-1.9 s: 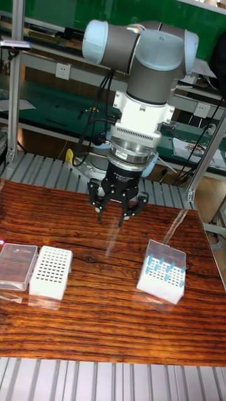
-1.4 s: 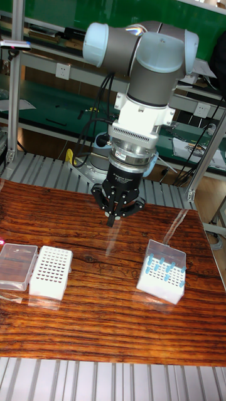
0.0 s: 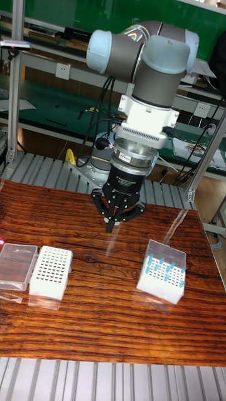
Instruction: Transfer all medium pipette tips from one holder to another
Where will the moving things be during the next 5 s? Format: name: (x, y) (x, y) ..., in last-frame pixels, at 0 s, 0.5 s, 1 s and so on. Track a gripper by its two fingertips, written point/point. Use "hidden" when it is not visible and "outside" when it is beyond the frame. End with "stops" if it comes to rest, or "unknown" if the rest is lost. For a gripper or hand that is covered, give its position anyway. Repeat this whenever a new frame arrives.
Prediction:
black two-finger gripper: (108, 231)/(110, 232) (110, 233)/(113, 233) (113, 235)/(116, 235) (118, 237)/(120, 238) (120, 237)/(123, 237) (121, 235)/(124, 235) (125, 234)/(128, 235) (129, 234)/(132, 234) (128, 232)/(131, 233) (123, 229)/(126, 229) (128, 234)/(131, 235)

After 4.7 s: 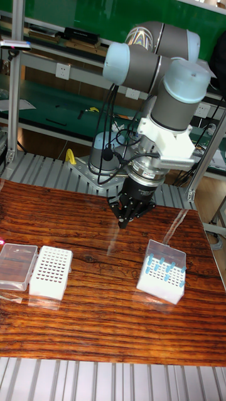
black two-finger gripper: (121, 228)/(124, 228) (135, 241)/(138, 241) (147, 253)/(151, 253) (151, 264)/(158, 264) (153, 272)/(163, 272) (150, 273)/(159, 272) (147, 273)/(156, 273) (146, 273)/(154, 272) (145, 272)/(153, 272) stops

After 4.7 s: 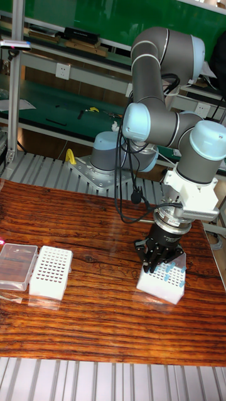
blue pipette tip: (147, 274) (147, 274) (148, 272) (149, 270) (143, 260) (137, 250) (119, 240) (95, 230) (94, 228) (83, 228) (64, 229)
black two-finger gripper: (146, 272)/(151, 272) (146, 272)/(151, 273) (147, 270)/(152, 271) (149, 267)/(154, 268) (143, 256)/(148, 257) (137, 245)/(142, 246) (120, 234)/(125, 235) (96, 223)/(101, 223) (94, 222)/(99, 223) (83, 222)/(88, 222) (64, 222)/(69, 223)

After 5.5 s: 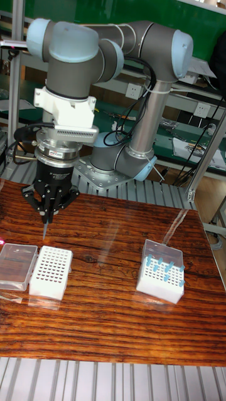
blue pipette tip: (46, 230) (47, 233) (48, 236) (49, 239) stops
black two-finger gripper: (44, 223)/(50, 223) (46, 225)/(51, 225) (47, 229)/(52, 229) (48, 232)/(54, 232) (48, 232)/(54, 232) stops

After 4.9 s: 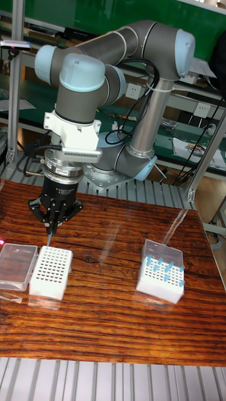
blue pipette tip: (49, 240) (49, 243) (48, 247) (47, 249) stops
black two-finger gripper: (49, 234)/(54, 234) (49, 234)/(55, 233) (49, 234)/(57, 233) (50, 234)/(58, 233) (59, 235)/(66, 235) (80, 241)/(87, 241) (100, 247)/(106, 247) (106, 248)/(112, 248) (112, 248)/(117, 248) (124, 251)/(129, 251) (145, 257)/(151, 257)

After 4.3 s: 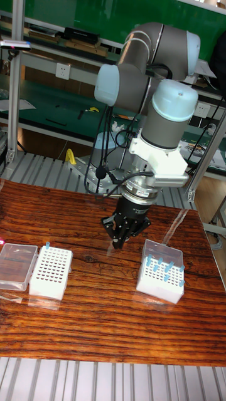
black two-finger gripper: (115, 248)/(120, 248) (137, 255)/(142, 254) (154, 261)/(160, 260) (156, 266)/(163, 266) (157, 271)/(166, 271) (156, 270)/(164, 270) (155, 269)/(163, 269) (155, 270)/(162, 270) (155, 271)/(161, 271) (155, 271)/(160, 271) (157, 267)/(162, 268)

